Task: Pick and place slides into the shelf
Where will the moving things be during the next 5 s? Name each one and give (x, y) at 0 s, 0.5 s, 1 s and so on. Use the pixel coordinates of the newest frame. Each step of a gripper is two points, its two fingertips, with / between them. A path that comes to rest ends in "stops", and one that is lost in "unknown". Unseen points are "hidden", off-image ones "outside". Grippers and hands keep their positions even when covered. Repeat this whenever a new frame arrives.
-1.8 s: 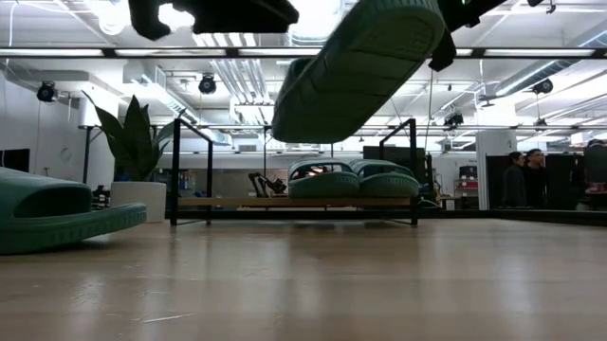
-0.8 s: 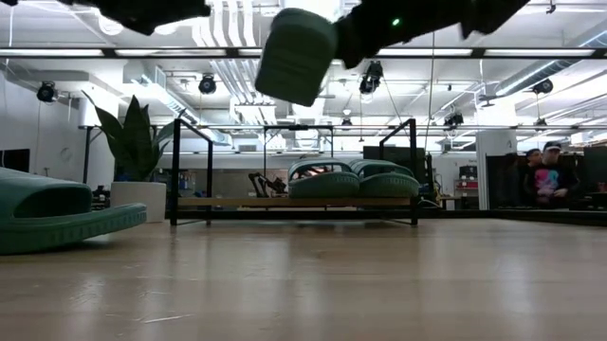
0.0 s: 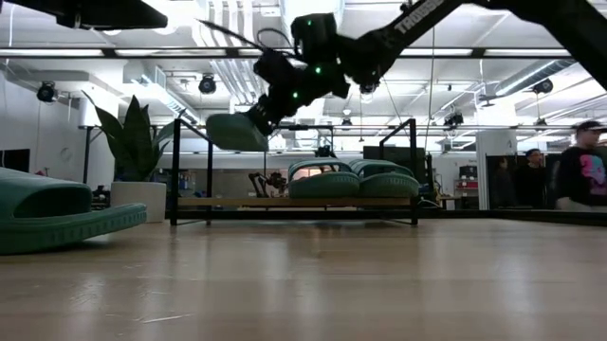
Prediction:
green slide sandal: (237, 133) (235, 144) (225, 157) (223, 167) (223, 172) (224, 177) stops
robot's left gripper: (166, 19)/(167, 17) (151, 13)/(152, 11) (151, 14)/(152, 12) (151, 15)/(152, 14) (152, 16)/(152, 15) (151, 18)/(152, 16) (151, 18)/(151, 17) outside outside outside outside
robot's right gripper: (253, 113)/(253, 113) (252, 129)/(252, 129) (243, 137)/(243, 137) (236, 147)/(236, 147) (228, 142)/(230, 141) (226, 146)/(232, 143) (231, 124)/(234, 121) (247, 139)/(249, 134) (258, 115)/(261, 112) outside outside

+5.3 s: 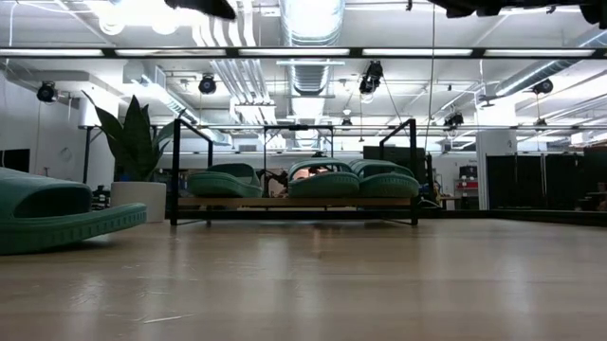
robot's left gripper: (234, 14)/(237, 19) (245, 90)/(243, 97) (244, 103)/(244, 111) (248, 136)/(244, 150) (242, 148)/(239, 161) (240, 160)/(238, 169) (237, 172)/(237, 172) (238, 163)/(238, 163) (242, 154)/(242, 154) (239, 156)/(239, 156) (233, 161)/(233, 161)
robot's right gripper: outside outside outside stops

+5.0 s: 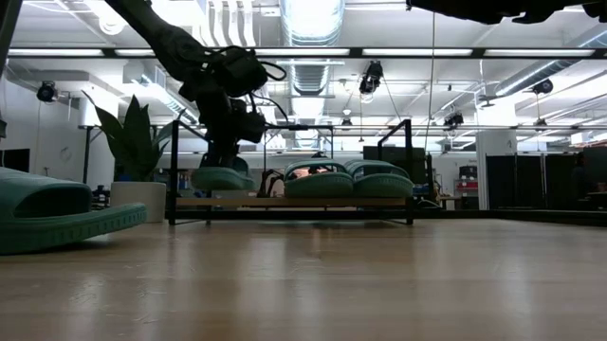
robot's left gripper: (233, 161)/(233, 161) (234, 162)/(234, 164) (235, 163)/(235, 166) (232, 158)/(227, 173) (236, 155)/(229, 172) (234, 131)/(229, 149) (225, 115)/(236, 110) (130, 116)/(159, 100) (6, 117)/(51, 110) outside outside

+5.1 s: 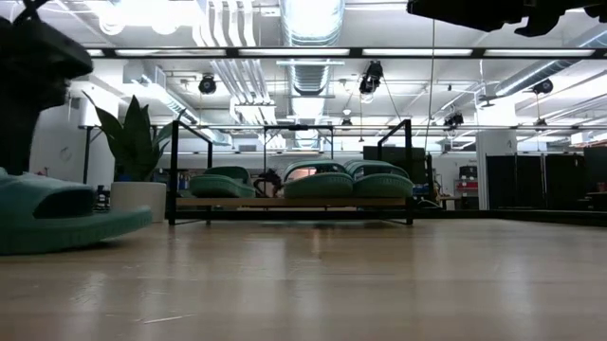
green slide sandal: (50, 215) (54, 214) (58, 212) (100, 162) (149, 103) (193, 48) (206, 33) (218, 21) (222, 23) (256, 18) (292, 10)
robot's left gripper: outside/(11, 169) outside/(49, 189) (68, 191)/(73, 186) (145, 134)/(145, 134) (194, 45)/(194, 44) (223, 32)/(223, 32) (231, 22)/(231, 22) (244, 4)/(244, 4) outside outside outside
robot's right gripper: (411, 9)/(408, 8) (411, 10)/(409, 10) (411, 11)/(409, 10) (410, 6)/(409, 6) outside (335, 13)/(338, 17) outside/(303, 14) (295, 3)/(301, 16) (299, 22)/(300, 22) (318, 23)/(318, 24) (367, 14)/(367, 16)

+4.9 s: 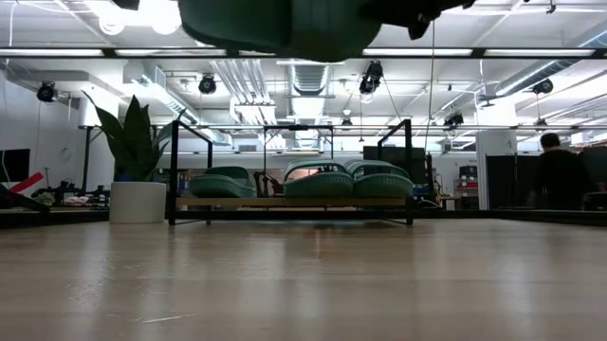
green slide sandal: (283, 14) (316, 7) (323, 17) (323, 21) (321, 17) (319, 12) (320, 19) (326, 41) (333, 64) (344, 79) (349, 69)
robot's left gripper: outside outside (246, 15)/(243, 46) (254, 29)/(249, 58) (254, 26)/(253, 47) (253, 34)/(253, 36) (249, 38)/(249, 39) (252, 78)/(252, 79) (263, 97)/(263, 98) (266, 104)/(266, 104) (270, 100)/(270, 101)
robot's right gripper: (359, 16)/(359, 18) (390, 9)/(390, 11) (393, 12)/(392, 14) (393, 14)/(393, 17) (393, 11)/(393, 13) (394, 3)/(393, 5) outside outside outside outside (424, 19)/outside

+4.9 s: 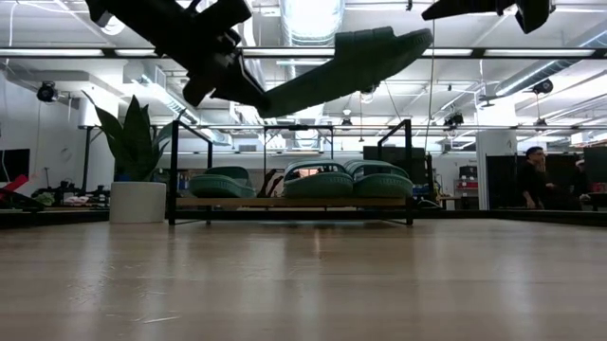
green slide sandal: (347, 71) (355, 63) (363, 55) (368, 45) (377, 35) (386, 24) (393, 16) (388, 21) (384, 26) (363, 39) (341, 52)
robot's left gripper: (270, 101)/(270, 101) (277, 93)/(277, 93) (283, 84)/(283, 84) (279, 61)/(278, 66) outside outside outside outside outside (272, 6)/(273, 9) (278, 40)/(279, 45)
robot's right gripper: (423, 14)/outside (425, 38)/(414, 14) (417, 33)/(415, 29) (421, 25)/(420, 22) (436, 37)/(436, 34) outside (454, 13)/(452, 12) (451, 24)/(450, 22) (450, 29)/(449, 27) (447, 10)/(448, 6) outside

